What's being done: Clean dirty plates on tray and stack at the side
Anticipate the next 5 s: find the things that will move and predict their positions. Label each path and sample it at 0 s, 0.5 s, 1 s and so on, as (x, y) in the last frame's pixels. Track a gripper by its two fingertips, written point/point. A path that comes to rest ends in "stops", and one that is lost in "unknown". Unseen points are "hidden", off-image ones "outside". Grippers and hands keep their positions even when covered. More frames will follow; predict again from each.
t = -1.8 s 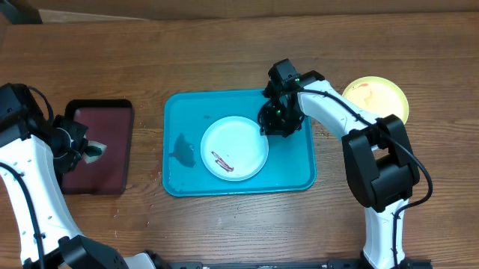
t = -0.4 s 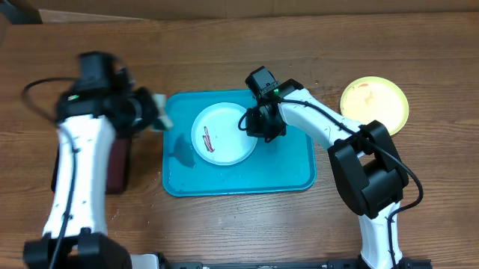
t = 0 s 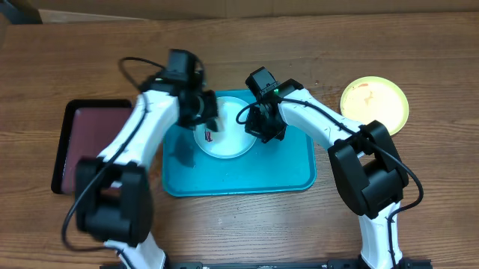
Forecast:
light blue plate: (225, 127) (225, 126) (221, 126) (225, 125) (226, 124) (226, 124) (226, 123) (225, 124) (224, 125) (225, 124) (227, 103)
green sponge: (215, 122) (228, 135) (201, 135) (214, 122) (222, 120) (222, 116) (224, 106) (231, 118) (200, 121) (139, 121) (97, 138)
robot's left gripper: (214, 116)/(214, 116) (224, 129)/(224, 129) (188, 131)/(188, 131) (212, 106)/(212, 106) (226, 116)/(227, 116) (193, 121)/(193, 121) (216, 100)/(217, 100) (232, 115)/(232, 115) (188, 126)/(188, 126) (129, 106)/(130, 105) (80, 137)/(80, 137)
robot's right gripper: (258, 135)/(258, 135) (259, 135)/(259, 135) (253, 137)/(253, 137) (260, 134)/(260, 134) (260, 134)/(260, 134) (256, 135)/(256, 135) (260, 134)/(260, 134) (260, 134)/(260, 134) (255, 135)/(255, 135) (260, 132)/(260, 132) (262, 98)/(262, 98)

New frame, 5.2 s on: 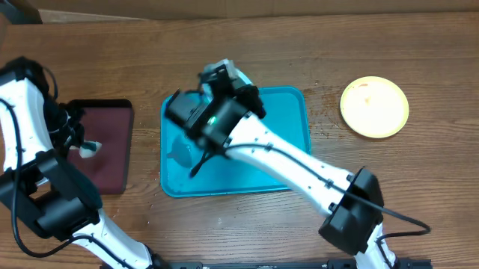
light blue plate: (228, 89) (231, 80) (228, 85) (312, 75) (375, 78) (385, 98) (374, 107) stops
green sponge: (89, 149) (93, 149) (93, 149) (93, 149) (93, 149) (93, 146) (94, 137) (102, 146) (98, 147) (98, 149) (101, 151)
robot's left gripper: (81, 147)/(81, 146) (86, 149)/(86, 149) (86, 149)/(86, 149) (87, 149)/(87, 149) (86, 148)/(86, 147) (87, 146)/(88, 146) (87, 133)/(87, 133) (97, 141)/(99, 139) (82, 151)/(106, 124) (78, 156)/(103, 132) (92, 172)/(116, 148)
robot's right gripper: (257, 90)/(257, 90) (252, 79)/(252, 79) (259, 86)/(259, 86) (328, 81)/(328, 81) (435, 104)/(435, 104) (392, 113)/(406, 126) (338, 105)/(353, 116) (269, 113)/(288, 118) (255, 121)/(275, 123) (241, 127)/(267, 128) (230, 135)/(259, 131)

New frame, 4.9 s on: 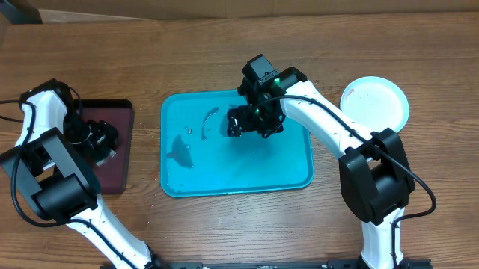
robot's left gripper: (89, 171)/(115, 146) (105, 157)/(106, 156) (92, 159)/(104, 145) (81, 161)/(104, 136) (84, 152)/(97, 139) (86, 145)/(90, 141) (84, 159)/(101, 142) (90, 167)/(113, 142) (99, 164)/(110, 151) (106, 158)/(107, 156) (90, 161)/(112, 135)

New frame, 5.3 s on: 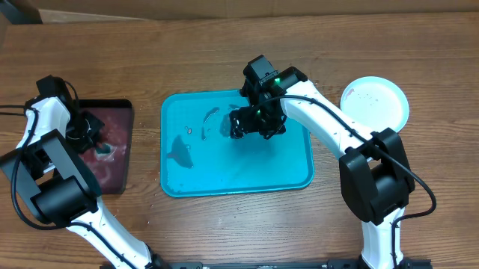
robot's left gripper: (94, 145)/(95, 144) (78, 155)/(100, 133) (79, 161)/(104, 137) (108, 155)/(109, 154) (100, 162)/(115, 145) (90, 159)/(113, 134) (91, 144)/(92, 143) (68, 155)/(97, 131) (51, 129)/(78, 96) (59, 136)/(91, 100) (70, 144)/(101, 110)
robot's right gripper: (233, 137)/(261, 133) (233, 137)/(261, 133) (235, 137)/(259, 134) (235, 137)/(259, 134) (235, 137)/(259, 134) (236, 138)/(260, 135) (235, 137)/(260, 134) (233, 137)/(262, 135) (243, 133)/(274, 132) (245, 108)/(286, 105) (254, 111)/(297, 108)

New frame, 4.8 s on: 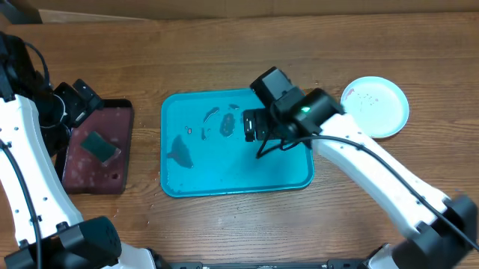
robot's left gripper: (69, 143)/(101, 110) (72, 143)/(103, 109) (52, 166)/(94, 131) (60, 224)/(112, 194) (65, 244)/(119, 216) stops
robot's right gripper: (250, 128)/(289, 124) (304, 123)/(352, 120) (368, 153)/(417, 160) (370, 139)/(420, 150) (370, 137)/(424, 143) (370, 138)/(424, 143) (370, 144)/(424, 149) (356, 126)/(402, 133) (352, 148)/(390, 147) (345, 151)/(380, 146) (352, 150)/(390, 147)

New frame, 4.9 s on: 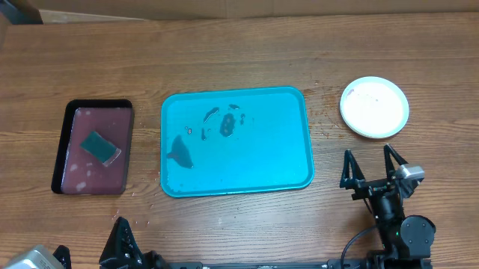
robot's left gripper: (66, 244)/(120, 216) (66, 244)/(120, 216) (66, 244)/(120, 216) (66, 244)/(120, 216) (66, 243)/(121, 215) (87, 195)/(140, 183) (115, 157)/(161, 156) (109, 159)/(149, 150) (112, 165)/(149, 152) stops
robot's right gripper: (349, 150)/(386, 145) (361, 149)/(399, 151) stops

